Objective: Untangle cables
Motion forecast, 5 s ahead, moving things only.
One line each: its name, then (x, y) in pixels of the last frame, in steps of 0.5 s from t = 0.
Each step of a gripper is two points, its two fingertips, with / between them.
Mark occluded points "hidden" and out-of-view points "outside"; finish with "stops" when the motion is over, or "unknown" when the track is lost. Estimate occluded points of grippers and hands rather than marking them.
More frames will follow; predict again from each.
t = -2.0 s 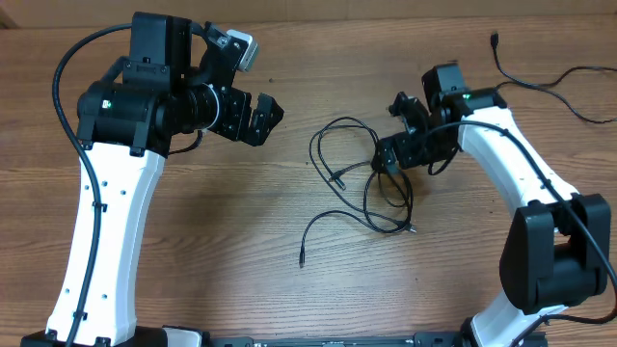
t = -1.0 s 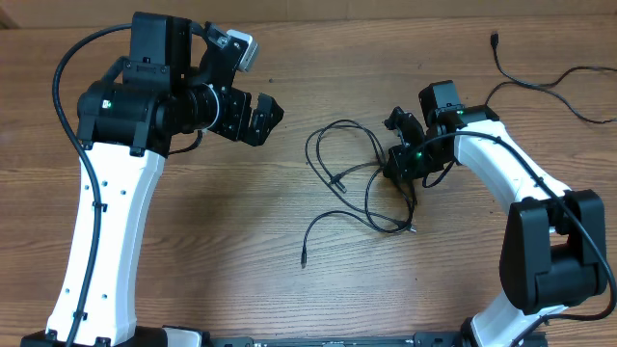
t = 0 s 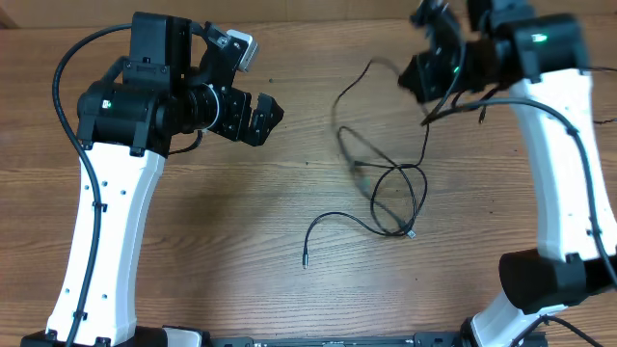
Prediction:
black cable with silver plugs: (375, 196) (405, 156) (403, 160) stops
black cable with USB plug: (386, 140) (405, 58) (379, 125) (384, 140) (384, 140) (384, 140) (384, 140) (384, 140) (383, 140) (390, 137) (423, 111)
robot's right gripper: (403, 82)/(403, 82) outside outside (452, 15)/(469, 10) (394, 90)/(442, 86) (363, 126)/(399, 126) (347, 136)/(379, 137) (351, 146)/(383, 150) (353, 147)/(371, 149) (370, 162)/(370, 162) (432, 48)/(432, 48)

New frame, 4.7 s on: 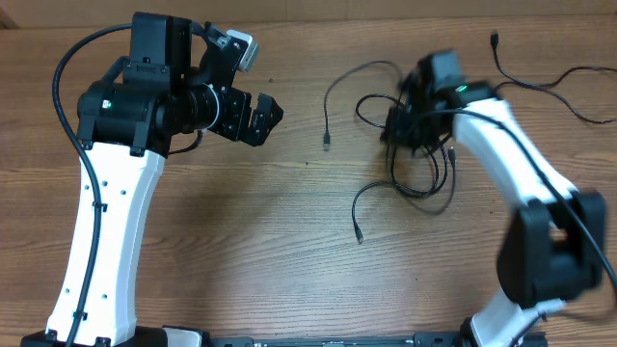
black cable with USB plug: (395, 135) (442, 95) (489, 95) (536, 115) (583, 135) (569, 128) (554, 120) (569, 141) (574, 147) (577, 144) (580, 142)
robot's right gripper: (384, 134)/(384, 134) (500, 23)/(500, 23) (576, 20)/(577, 20) outside outside outside outside outside outside outside outside

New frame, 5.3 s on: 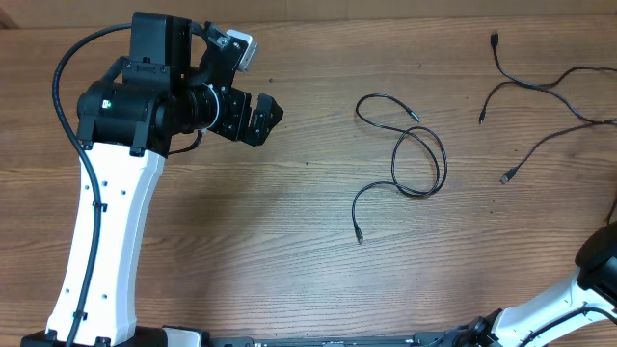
black cable with silver plugs: (404, 162) (404, 162) (404, 162) (404, 162) (404, 162) (404, 162) (402, 161) (399, 164) (394, 156) (387, 100) (416, 92)
robot's right gripper: outside (538, 80)/(572, 108) (442, 125)/(477, 140) (400, 145)/(435, 149) (369, 148)/(404, 150) (368, 152)/(403, 155) (366, 140)/(399, 142) (376, 147)/(377, 147) (384, 114)/(384, 114) (423, 36)/(423, 36) (427, 37)/(427, 37)

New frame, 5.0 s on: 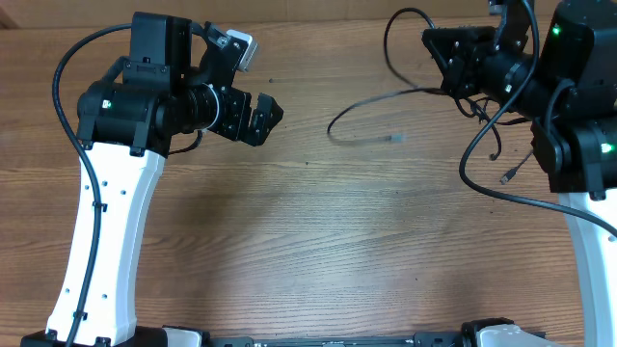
black cable with silver plugs: (416, 92) (406, 103) (398, 108) (368, 109) (363, 116) (359, 123) (364, 111) (354, 156) (365, 141) (357, 164) (351, 182)
robot's left gripper: (233, 94)/(281, 113) (233, 94)/(281, 113) (234, 75)/(283, 96) (251, 84)/(295, 103) (302, 91)/(328, 117) (328, 81)/(347, 119) (302, 58)/(340, 77) (303, 62)/(344, 75) (320, 104)/(352, 120) (331, 144)/(364, 151) (315, 175)/(354, 186)
robot's right gripper: (427, 37)/(427, 37) (423, 49)/(423, 49) (403, 64)/(403, 64) (390, 67)/(390, 67) (386, 71)/(386, 71) (379, 78)/(379, 77) (378, 93)/(378, 93) (378, 99)/(378, 99) (377, 95)/(377, 95) (377, 104)/(377, 104) (377, 104)/(377, 104)

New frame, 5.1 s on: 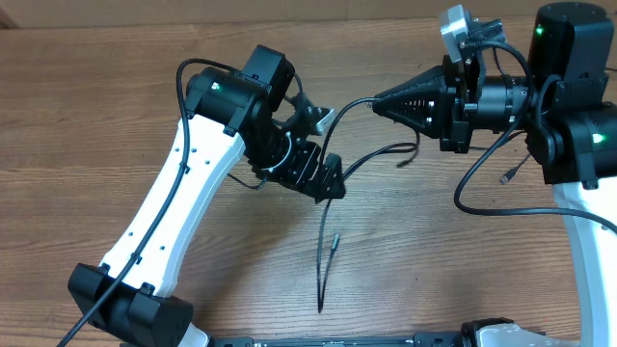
black cable with silver plugs: (349, 186) (339, 174) (330, 180) (294, 254) stops
robot's left gripper: (301, 179)/(343, 192) (271, 181)/(317, 197) (266, 178)/(312, 195) (264, 175)/(310, 193) (248, 159)/(297, 173) (209, 137)/(260, 137) (204, 127)/(255, 125) (198, 121)/(249, 112) stops
robot's right gripper: (377, 104)/(377, 104) (379, 90)/(379, 90) (407, 63)/(407, 63) (438, 51)/(438, 51) (419, 90)/(421, 89) (368, 132)/(386, 129) (309, 190)/(331, 181) (287, 229)/(310, 218) (287, 232)/(311, 218) (297, 255)/(318, 241) (291, 279)/(313, 256)

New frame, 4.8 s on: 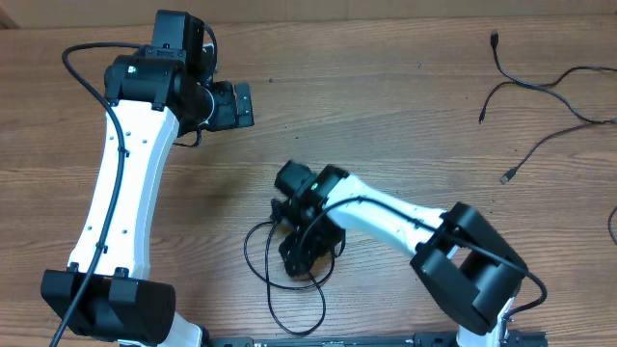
black cable with silver plugs: (294, 254) (294, 254) (294, 254) (294, 254) (297, 256) (314, 212) (343, 109) (361, 58) (398, 68) (428, 72) (449, 72)
robot's left gripper: (198, 121)/(249, 112) (198, 121)/(249, 112) (198, 121)/(249, 112) (198, 121)/(249, 112) (198, 121)/(249, 112) (196, 120)/(247, 110) (196, 118)/(247, 108) (196, 118)/(247, 108) (196, 113)/(247, 103) (203, 104)/(252, 94) (203, 107)/(253, 94)
robot's right gripper: (292, 275)/(314, 254) (290, 276)/(311, 253) (287, 272)/(300, 255) (285, 276)/(294, 262) (300, 265)/(300, 265) (289, 191)/(289, 191) (337, 35)/(337, 35) outside outside outside outside

